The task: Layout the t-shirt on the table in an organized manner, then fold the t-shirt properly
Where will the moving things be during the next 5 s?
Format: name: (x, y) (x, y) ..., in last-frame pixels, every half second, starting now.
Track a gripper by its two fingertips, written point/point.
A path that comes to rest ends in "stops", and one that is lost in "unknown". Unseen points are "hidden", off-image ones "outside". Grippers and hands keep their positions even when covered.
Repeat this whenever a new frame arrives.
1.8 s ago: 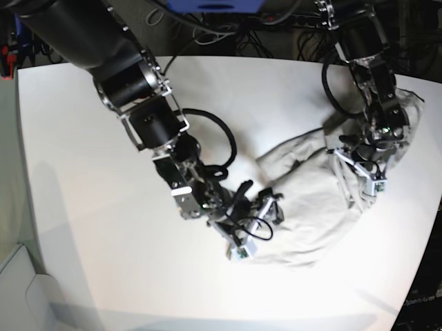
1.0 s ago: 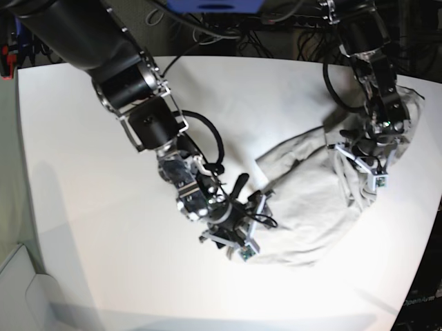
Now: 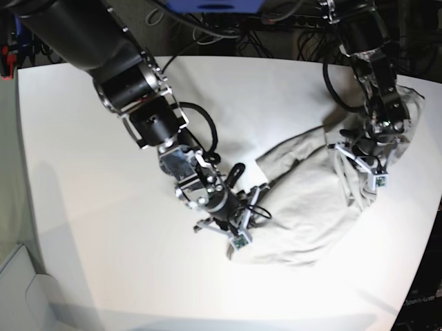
light grey t-shirt: (327, 189) (325, 188) (296, 179) (291, 158) (279, 152) (264, 150) (257, 146) stops
robot's left gripper: (352, 160)/(350, 161) (353, 160)/(351, 160) (357, 177)/(355, 178) (395, 182)/(393, 183) (408, 161)/(406, 162) (394, 151)/(392, 152) (385, 134)/(378, 135) (411, 142)/(397, 144) (386, 167)/(373, 171) (384, 162)/(354, 174) (365, 161)/(362, 163)
robot's right gripper: (252, 224)/(248, 226) (248, 224)/(247, 224) (192, 221)/(191, 221) (160, 193)/(158, 193) (128, 209)/(127, 210) (129, 158)/(128, 158) (111, 140)/(106, 141) (112, 169)/(106, 170) (133, 172)/(127, 174) (132, 170)/(126, 172) (132, 165)/(126, 167)

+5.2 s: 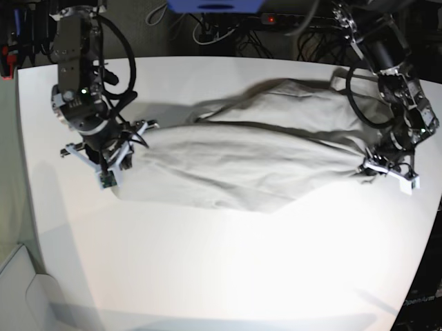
light grey t-shirt: (261, 147) (301, 183) (294, 183) (287, 184) (287, 184) (287, 184) (287, 184) (291, 186) (309, 196) (301, 201) (298, 201)
robot's left gripper: (368, 172)/(367, 172) (406, 266)/(405, 267) (381, 261)/(372, 264) (402, 236)/(366, 247) (412, 202)/(377, 210) (417, 193)/(383, 202) (417, 188)/(383, 198) (422, 182)/(389, 193) (430, 169)/(397, 179) (434, 164)/(398, 172) (435, 165)/(399, 172)
robot's right gripper: (129, 166)/(123, 167) (126, 166)/(120, 168) (137, 151)/(131, 153) (175, 136)/(161, 141) (194, 128)/(173, 137) (201, 126)/(175, 139) (208, 125)/(182, 138) (197, 148)/(192, 151) (177, 265)/(176, 266) (228, 251)/(214, 264) (198, 180)/(177, 198)

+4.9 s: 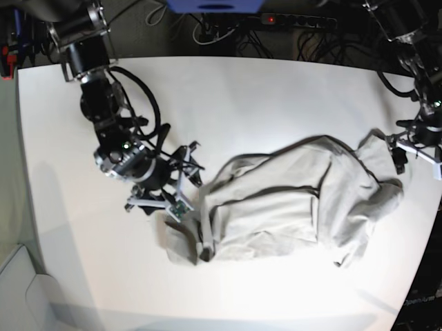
light grey t-shirt: (298, 201) (296, 201) (294, 202) (294, 202) (294, 202) (294, 202) (294, 202) (292, 200) (282, 190) (272, 170) (272, 170)
robot's left gripper: (434, 164)/(398, 172) (440, 160)/(405, 169) outside/(419, 156) outside/(419, 146) outside/(419, 153) outside/(417, 152) outside/(418, 153) (440, 175)/(404, 184) (406, 187)/(368, 192) (410, 195)/(373, 201) (414, 191)/(376, 197)
robot's right gripper: (200, 190)/(178, 208) (201, 194)/(181, 208) (262, 224)/(242, 242) (271, 205)/(254, 225) (235, 149)/(219, 169) (243, 159)/(226, 178) (244, 162)/(243, 164) (226, 163)/(225, 165) (201, 129)/(200, 131) (241, 56)/(241, 60) (221, 93)/(216, 111)

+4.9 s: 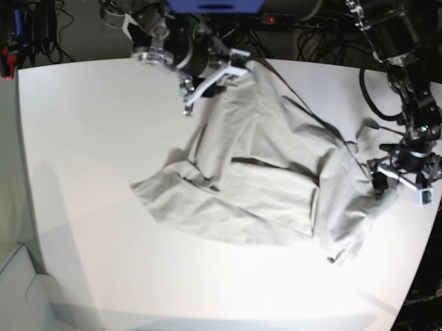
light grey t-shirt: (272, 170) (272, 170) (272, 170) (273, 171) (274, 175) (270, 188) (267, 192) (265, 194) (266, 192) (282, 179) (289, 170)
robot's left gripper: (414, 191)/(377, 197) (409, 184)/(373, 190) (406, 168)/(369, 174) (409, 160)/(374, 169) (410, 159)/(375, 167) (420, 151)/(386, 161) (425, 152)/(390, 162) (404, 149)/(370, 158) (389, 148)/(382, 150) (408, 97)/(407, 97) (430, 92)/(429, 92)
robot's right gripper: (227, 72)/(223, 90) (203, 161)/(191, 179) (203, 157)/(192, 172) (185, 170)/(172, 182) (177, 210)/(176, 211) (162, 277)/(161, 278) (167, 246)/(147, 262) (183, 202)/(159, 221) (182, 191)/(157, 211) (182, 180)/(157, 200) (207, 151)/(185, 174)

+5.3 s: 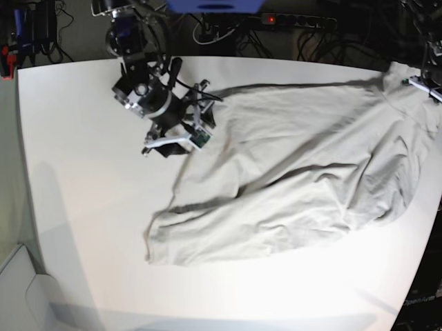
light grey t-shirt: (292, 165) (291, 165) (278, 161) (272, 150) stops
robot's left gripper: (436, 100)/(435, 100) (437, 107)/(436, 107) (438, 112)/(437, 113) (440, 117)/(439, 117) (438, 103)/(431, 104) outside/(441, 117) (428, 174)/(393, 188) (392, 190)/(358, 205) (382, 177)/(374, 181) (383, 180)/(373, 184) (423, 202)/(413, 207)
robot's right gripper: (210, 128)/(191, 149) (192, 114)/(192, 115) (166, 90)/(165, 91) (151, 80)/(150, 80) (171, 121)/(170, 122) (182, 119)/(181, 120) (188, 110)/(187, 111) (184, 109)/(183, 109) stops

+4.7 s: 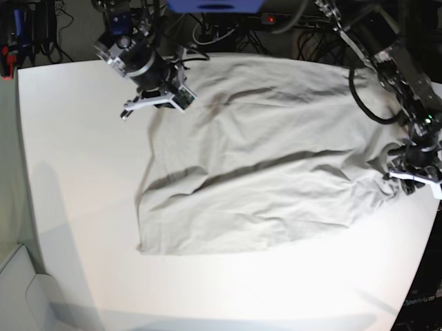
light grey t-shirt: (274, 150) (274, 150) (274, 150) (275, 151) (267, 149) (257, 143) (254, 140) (253, 140) (253, 140) (257, 144) (268, 153)
robot's left gripper: (415, 189)/(406, 194) (407, 201)/(395, 205) (409, 196)/(375, 209) (386, 195)/(383, 196) (351, 222)/(350, 222) (276, 156)/(275, 155) (274, 171)/(261, 163) (339, 204)/(309, 201) (326, 201)/(284, 205) (301, 205)/(272, 208) (297, 226)/(295, 226)

